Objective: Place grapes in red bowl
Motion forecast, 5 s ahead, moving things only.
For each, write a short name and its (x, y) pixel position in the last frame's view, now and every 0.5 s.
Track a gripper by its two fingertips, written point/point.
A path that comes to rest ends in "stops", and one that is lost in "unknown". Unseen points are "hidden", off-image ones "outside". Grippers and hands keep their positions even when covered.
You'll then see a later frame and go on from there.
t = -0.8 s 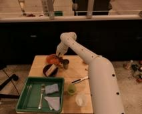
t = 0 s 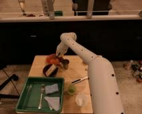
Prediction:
purple grapes: (60, 60) (60, 60) (59, 59) (59, 59) (58, 58) (56, 58) (55, 58) (55, 58) (55, 58) (55, 58) (54, 60)
robot's right gripper: (59, 57)/(56, 56) (59, 57)/(56, 56) (58, 57)/(57, 56) (57, 56)/(56, 55) (56, 55)/(55, 55) (55, 56)/(54, 55) (54, 56)/(53, 55) (53, 56)/(52, 55) (57, 57)/(51, 53) (60, 59)/(51, 50) (60, 59)/(51, 50)

